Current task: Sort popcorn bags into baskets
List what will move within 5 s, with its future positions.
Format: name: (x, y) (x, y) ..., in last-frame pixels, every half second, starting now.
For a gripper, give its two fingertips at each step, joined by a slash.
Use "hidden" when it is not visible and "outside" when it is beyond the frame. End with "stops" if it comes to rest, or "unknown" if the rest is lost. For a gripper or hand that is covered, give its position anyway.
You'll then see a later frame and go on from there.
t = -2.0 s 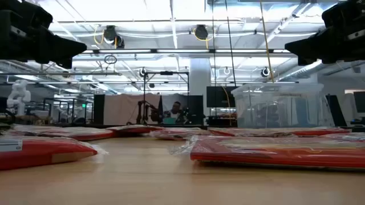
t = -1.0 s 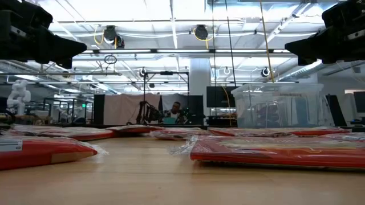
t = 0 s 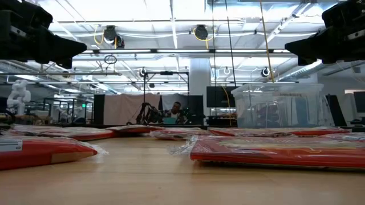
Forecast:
robot's left gripper: (86, 49)/(84, 48) (86, 49)/(84, 48) (86, 49)/(84, 48) (86, 49)/(84, 48) (86, 49)/(84, 48) (86, 49)/(84, 48) (86, 47)/(84, 46) (86, 44)/(85, 43) (86, 44)/(84, 43) (86, 44)/(84, 43) (86, 35)/(85, 34)
robot's right gripper: (286, 51)/(286, 51) (286, 51)/(286, 51) (286, 51)/(286, 51) (286, 51)/(286, 51) (286, 51)/(286, 51) (286, 51)/(286, 51) (286, 50)/(286, 50) (284, 24)/(284, 24) outside outside (275, 15)/(275, 15)

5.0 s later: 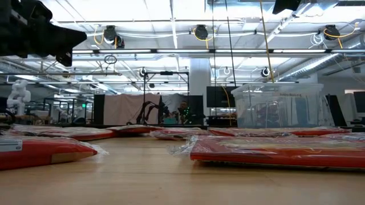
red popcorn bag: (278, 133) (278, 133) (278, 133) (278, 133) (278, 133) (272, 132) (264, 131) (261, 127) (258, 123) (259, 132) (259, 132)
robot's left gripper: (86, 35)/(85, 34) (94, 4)/(93, 1) (128, 2)/outside (155, 24)/(154, 23) (179, 39)/(179, 38) (182, 41)/(182, 41) (183, 40)/(183, 39) (188, 37)/(188, 36) (209, 56)/(210, 55) (209, 62)/(214, 59) (209, 62)/(214, 58)
robot's right gripper: (275, 15)/(275, 15) (269, 33)/(269, 33) (277, 61)/(277, 61) (301, 89)/(300, 89) (328, 130)/(321, 125) (330, 138)/(323, 129) (325, 142)/(325, 142) (292, 113)/(292, 113) (276, 96)/(276, 96) (290, 104)/(290, 104) (317, 126)/(309, 119)

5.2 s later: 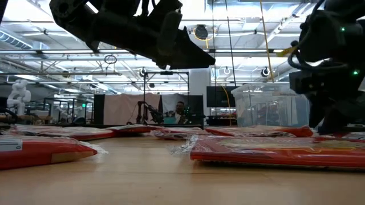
red popcorn bag: (259, 132) (256, 132) (256, 132) (255, 131) (259, 122) (264, 110) (260, 109) (261, 104) (261, 88) (258, 86) (254, 90)
robot's left gripper: (208, 64)/(213, 61) (207, 68)/(212, 66) (205, 73)/(209, 72) (205, 74)/(209, 72) (205, 72)/(210, 69) (215, 74)/(221, 76) (239, 90)/(252, 98) (251, 97)/(251, 98) (250, 71)/(251, 71) (248, 70)/(249, 70) (247, 71)/(248, 72)
robot's right gripper: (322, 136)/(313, 126) (293, 128)/(285, 121) (305, 127)/(293, 116) (297, 139)/(293, 135) (275, 105)/(275, 105) (266, 93)/(266, 93) (258, 86)/(258, 86) (250, 77)/(250, 77) (241, 4)/(242, 9) (264, 42)/(262, 41) (269, 77)/(263, 67)

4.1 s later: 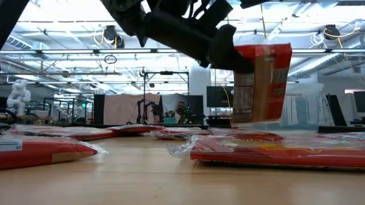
red popcorn bag: (261, 84) (257, 87) (253, 91) (249, 94) (251, 62) (255, 39) (254, 46) (239, 24) (244, 20) (240, 17) (237, 12)
robot's left gripper: (250, 68)/(251, 68) (247, 71)/(248, 71) (246, 71)/(248, 71) (232, 83)/(236, 84) (183, 76)/(191, 75) (183, 82)/(187, 82) (191, 73)/(195, 72) (206, 32)/(216, 30) (205, 16)/(214, 15) (207, 7)/(211, 3) (209, 3)/(210, 2)
robot's right gripper: (241, 4)/(242, 9) (266, 47)/(263, 44) (266, 84)/(261, 75) (259, 89)/(258, 88) (254, 61)/(254, 60) (259, 40)/(259, 39) (259, 45)/(259, 45) (244, 22)/(244, 22) (247, 23)/(247, 23) (247, 22)/(247, 22) (247, 5)/(246, 5)

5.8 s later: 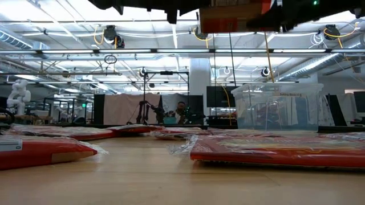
red popcorn bag: (235, 14) (240, 17) (245, 24) (251, 45) (257, 66) (255, 87) (249, 107) stops
robot's left gripper: (207, 1)/(208, 1) outside (233, 20)/(233, 21) (246, 54)/(246, 56) (245, 58)/(245, 60) (244, 65)/(243, 70) (243, 62)/(242, 74) (221, 50)/(223, 51) (197, 55)/(197, 55) (195, 55)/(196, 55) (199, 44)/(200, 44)
robot's right gripper: (247, 28)/(249, 29) (257, 55)/(258, 59) (274, 69)/(268, 75) (295, 68)/(284, 76) (306, 66)/(292, 77) (307, 68)/(293, 78) (307, 71)/(294, 81) (291, 67)/(285, 77) (262, 42)/(267, 49) (236, 33)/(244, 36) (236, 74)/(245, 75)

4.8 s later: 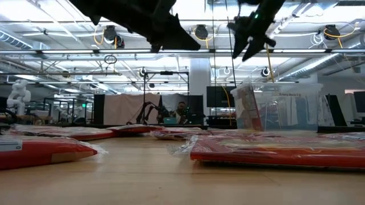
red popcorn bag: (249, 107) (249, 107) (250, 108) (280, 97) (297, 98) (297, 109) (298, 109) (286, 115) (284, 126) stops
robot's left gripper: (199, 47)/(199, 46) (199, 45)/(199, 44) (199, 45)/(199, 44) (199, 44)/(199, 43) (199, 42)/(200, 41) (199, 40)/(200, 39) (199, 39)/(200, 38) (199, 40)/(199, 39) (199, 40)/(199, 39) (194, 48)/(195, 47) (192, 37)/(192, 36)
robot's right gripper: (235, 60)/(244, 63) (240, 83)/(248, 83) (248, 86)/(248, 86) (282, 63)/(282, 63) (293, 80)/(293, 80) (296, 77)/(296, 77) (293, 90)/(293, 90) (268, 92)/(271, 90) (249, 81)/(256, 79) (246, 73)/(248, 76) (246, 70)/(248, 77)

